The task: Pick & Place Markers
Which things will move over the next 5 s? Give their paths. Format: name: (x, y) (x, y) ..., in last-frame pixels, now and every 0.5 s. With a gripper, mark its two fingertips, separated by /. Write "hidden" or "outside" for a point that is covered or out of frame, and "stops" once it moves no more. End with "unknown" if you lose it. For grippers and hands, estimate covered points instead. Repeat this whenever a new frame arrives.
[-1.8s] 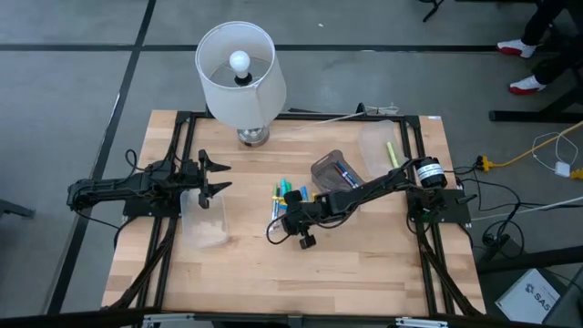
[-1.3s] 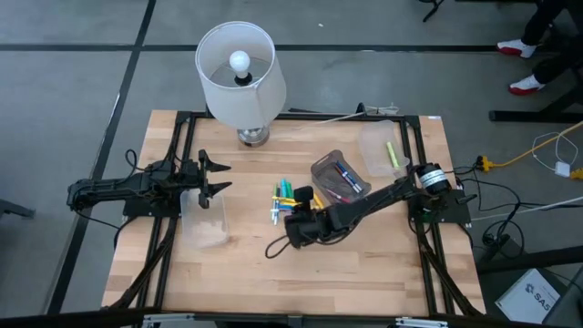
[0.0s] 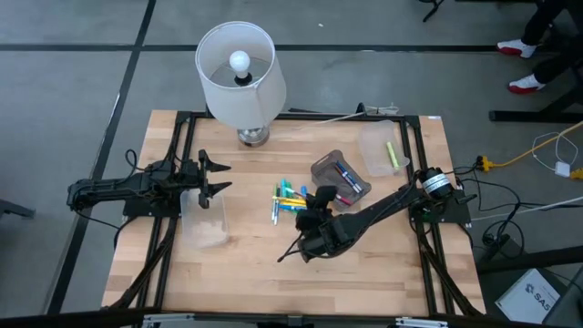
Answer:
black and silver pen: (300, 195) hidden hidden hidden hidden (346, 175) (341, 174) (338, 179) (337, 180) (337, 180) hidden
robot's right gripper: (306, 197)/(307, 195) (320, 191)/(321, 189) (335, 179)/(336, 177) (340, 174)/(341, 172) (348, 171)/(350, 169) (349, 175)/(350, 173) (342, 176)/(344, 175) (341, 181)/(342, 179) (341, 179)/(343, 177) (340, 179)/(343, 176) (322, 176)/(324, 173)

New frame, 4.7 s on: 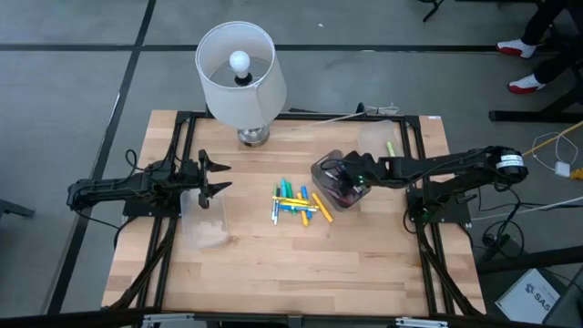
robot's right gripper: (334, 176)/(338, 173) (314, 185)/(317, 181) (310, 214)/(311, 208) (312, 233)/(311, 227) (300, 233)/(299, 227) (287, 221)/(287, 215) (290, 213)/(290, 208) (294, 212)/(294, 207) (294, 211)/(294, 207) (294, 211)/(294, 208) (287, 211)/(287, 209)

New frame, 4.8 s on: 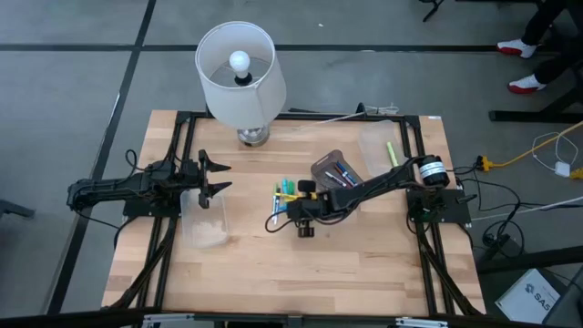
gray marker with blue cap: (300, 207) (283, 216) (274, 221) (272, 208) (285, 184) (298, 173) hidden hidden hidden hidden (341, 181)
robot's right gripper: (292, 210)/(292, 208) (278, 216)/(278, 214) (269, 222)/(269, 219) (265, 207)/(265, 204) (280, 178)/(282, 176) (307, 164)/(309, 162) (327, 157)/(329, 155) (329, 157)/(331, 155) (341, 163)/(343, 161) (346, 170)/(348, 169) (342, 176)/(343, 175)

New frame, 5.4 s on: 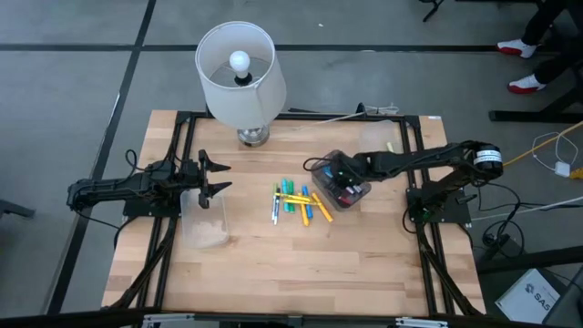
robot's right gripper: (332, 179)/(334, 178) (333, 182)/(335, 180) (330, 182)/(333, 179) (330, 179)/(333, 176) (327, 177)/(330, 174) (318, 171)/(321, 168) (301, 174)/(304, 170) (301, 185)/(302, 179) (301, 202)/(301, 197) (299, 208)/(298, 203) (296, 208)/(296, 203)

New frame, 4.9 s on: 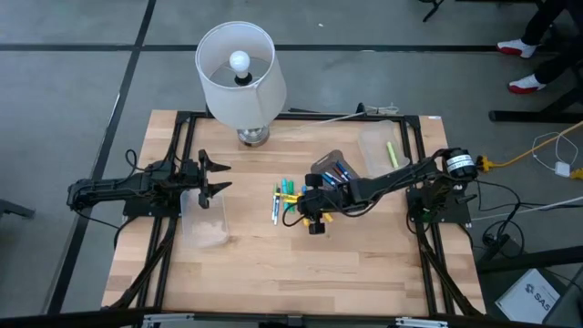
robot's left gripper: (232, 169)/(233, 183) (232, 168)/(232, 182) (232, 171)/(231, 184) (253, 182)/(252, 197) (274, 180)/(273, 194) (294, 183)/(291, 197) (300, 191)/(297, 203) (299, 186)/(297, 199) (299, 187)/(297, 199) (298, 187)/(296, 198) (294, 197)/(294, 200)
robot's right gripper: (297, 208)/(296, 203) (296, 208)/(296, 203) (304, 210)/(304, 205) (310, 213)/(309, 208) (329, 213)/(328, 207) (331, 208)/(330, 203) (325, 204)/(325, 198) stops

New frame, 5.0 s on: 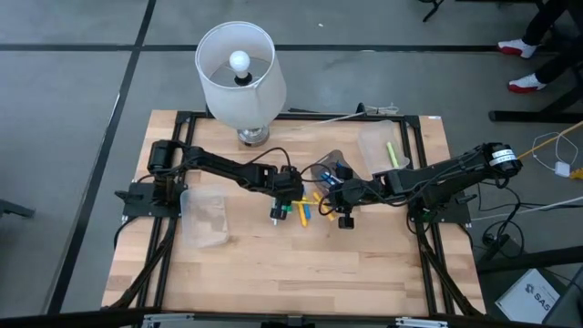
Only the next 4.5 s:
yellow pen: hidden hidden hidden (265, 196) (261, 198) (261, 198) (261, 193) (258, 184) (256, 176) (253, 167)
yellow pen: (302, 202) (302, 202) (295, 207) (288, 211) (283, 212) stops
teal highlighter: (283, 194) (283, 194) (265, 189) (240, 180) (211, 164) (190, 155) stops
green highlighter: (290, 196) (290, 196) (275, 196) (265, 195) stops
green and white pen: (274, 201) (274, 201) (247, 199) (227, 195) (220, 192) stops
blue and white pen: (277, 206) (277, 206) (250, 202) (234, 198) stops
robot's left gripper: (294, 197)/(294, 200) (294, 198)/(294, 198) (291, 197)/(290, 201) (288, 197)/(288, 201) (275, 196)/(275, 202) (270, 199)/(270, 201) (272, 195)/(272, 196) (277, 187)/(277, 189) (272, 170)/(272, 173) (264, 166)/(265, 168)

